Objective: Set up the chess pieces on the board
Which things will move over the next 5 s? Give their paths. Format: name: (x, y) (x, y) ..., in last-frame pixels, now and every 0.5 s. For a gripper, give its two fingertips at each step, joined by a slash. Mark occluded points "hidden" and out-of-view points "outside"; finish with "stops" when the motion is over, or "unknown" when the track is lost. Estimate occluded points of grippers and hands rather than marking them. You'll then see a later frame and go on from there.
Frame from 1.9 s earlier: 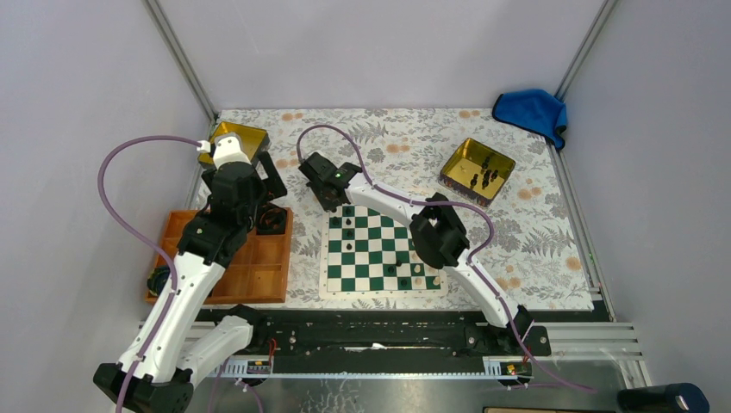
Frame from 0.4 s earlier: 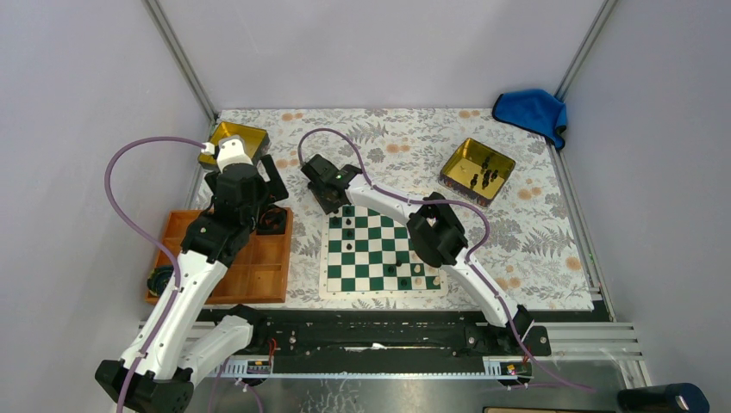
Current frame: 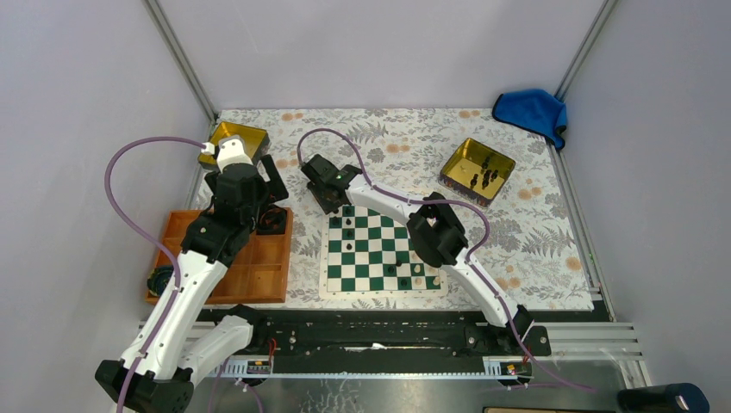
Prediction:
black chess piece: (474, 180) (474, 180) (474, 180) (474, 180) (474, 180) (474, 180) (474, 180) (474, 176) (473, 170) (453, 167) (410, 179)
left gripper: (283, 195)/(230, 209) (283, 195)/(230, 209) (283, 195)/(230, 209) (291, 195)/(237, 206) (298, 194)/(244, 203) (301, 192)/(248, 200) stops
right gripper: (330, 213)/(340, 209) (329, 209)/(342, 203) (346, 192)/(360, 187) (412, 177)/(426, 175) (468, 165)/(482, 166) (468, 174)/(480, 178) (470, 177)/(478, 180) (470, 174)/(477, 176) (470, 168)/(476, 169) (450, 165)/(457, 166) (407, 178)/(414, 177)

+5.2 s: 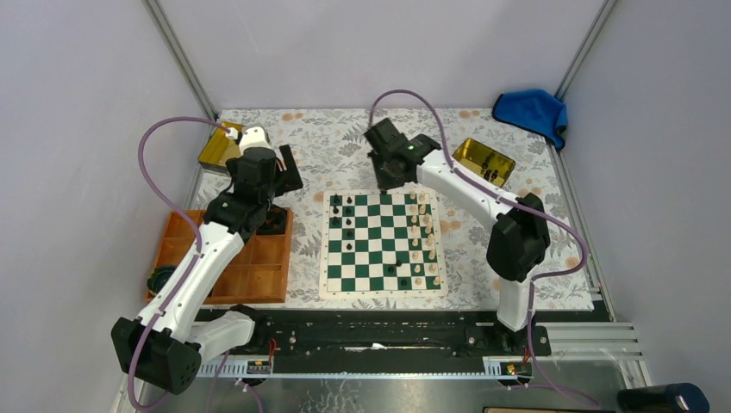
black chess piece: (384, 191) (351, 228) (342, 248) (335, 259) hidden hidden hidden (332, 256) stops
left gripper: (298, 188)/(243, 196) (294, 189)/(239, 199) (286, 187)/(230, 199) (282, 186)/(224, 200) (281, 186)/(224, 201) (281, 186)/(224, 201) (281, 186)/(224, 201) (282, 186)/(224, 201) (282, 186)/(224, 201) (280, 183)/(222, 198) (276, 177)/(216, 194)
right gripper: (380, 189)/(387, 188) (347, 226)/(354, 223) (338, 247)/(345, 245) (332, 258)/(338, 255) (330, 263)/(336, 259) (328, 264)/(334, 261) (328, 263)/(334, 259) (329, 259)/(334, 255) (329, 257)/(335, 253) (327, 261)/(337, 255) (324, 255)/(337, 249)

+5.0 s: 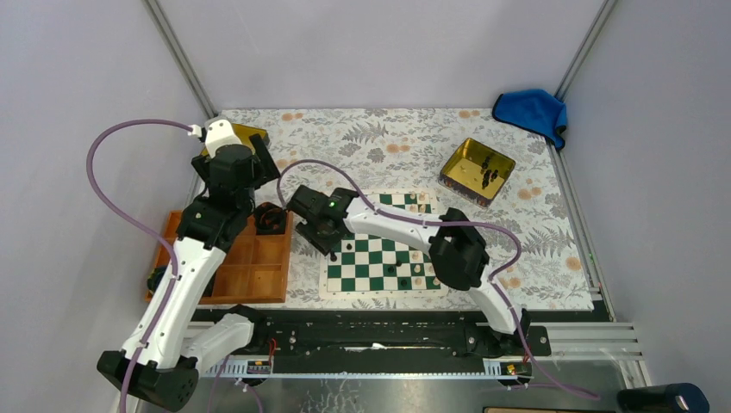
black chess piece: (485, 163) (485, 163) hidden (485, 163) (485, 163) (485, 163) (485, 163) (485, 163) (485, 163) (485, 162) (486, 148)
left gripper: (275, 177)/(216, 194) (270, 170)/(208, 189) (278, 170)/(217, 185) (287, 170)/(229, 183) (290, 171)/(234, 182) stops
right gripper: (324, 254)/(337, 249) (346, 189)/(360, 183) (431, 144)/(446, 145) (467, 148)/(481, 151) (475, 159)/(487, 162) (480, 160)/(491, 163) (481, 160)/(490, 163) (481, 160)/(489, 163) (482, 162)/(489, 164) (482, 160)/(489, 162) (483, 145)/(490, 147)

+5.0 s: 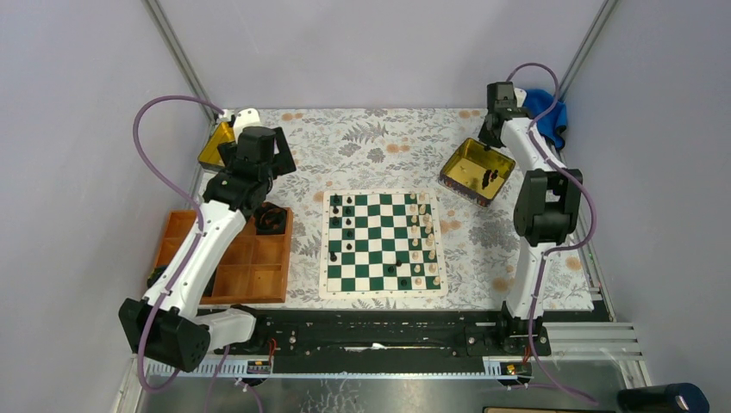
black chess piece: (487, 147) (405, 171) hidden hidden (335, 230) stops
left gripper: (292, 170)/(235, 180) (289, 172)/(231, 184) (285, 175)/(226, 190) stops
right gripper: (483, 144)/(490, 146) (402, 170)/(409, 170) (353, 197)/(360, 195) (332, 223)/(339, 220) (331, 231)/(337, 227) (330, 233)/(337, 230) (330, 234)/(337, 230) (329, 236)/(338, 230) (334, 231)/(348, 225) (391, 192)/(406, 190) (449, 152)/(463, 154)

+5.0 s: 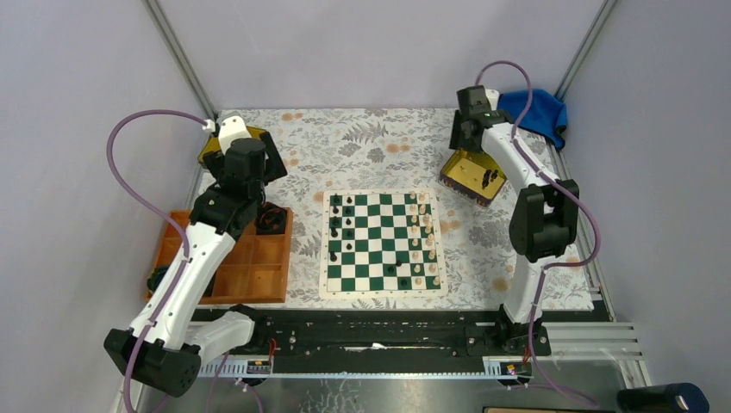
black chess piece: (487, 176) (487, 176) (487, 176) (487, 176) (487, 176) (487, 176) (485, 174) (480, 169) (441, 178) (383, 210) hidden
right gripper: (452, 149)/(467, 152) (469, 160)/(486, 165) (473, 167)/(492, 173) (478, 168)/(493, 174) (482, 170)/(492, 174) (484, 171)/(491, 173) (483, 171)/(490, 173) (478, 166)/(484, 168) (439, 176)/(445, 176) (369, 227)/(376, 225) (341, 264)/(348, 261)

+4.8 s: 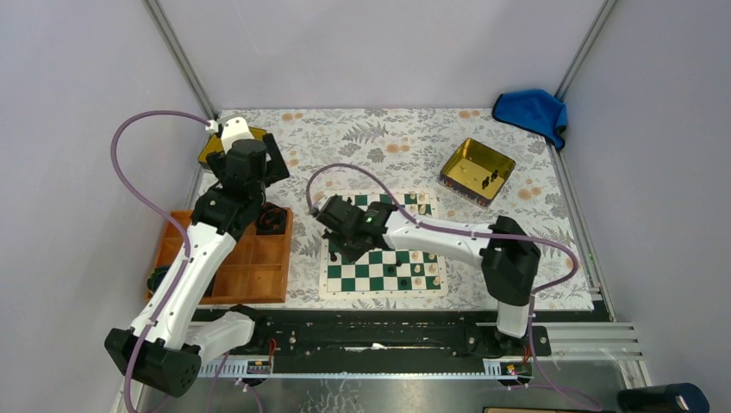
right gripper: (346, 260)/(353, 258) (330, 271)/(337, 268) (329, 275)/(336, 271) (329, 275)/(336, 272) (329, 275)/(336, 272) (329, 275)/(336, 272) (329, 275)/(337, 271) (329, 273)/(340, 268) (367, 198)/(379, 194) (440, 147)/(454, 149) (466, 159)/(481, 165)

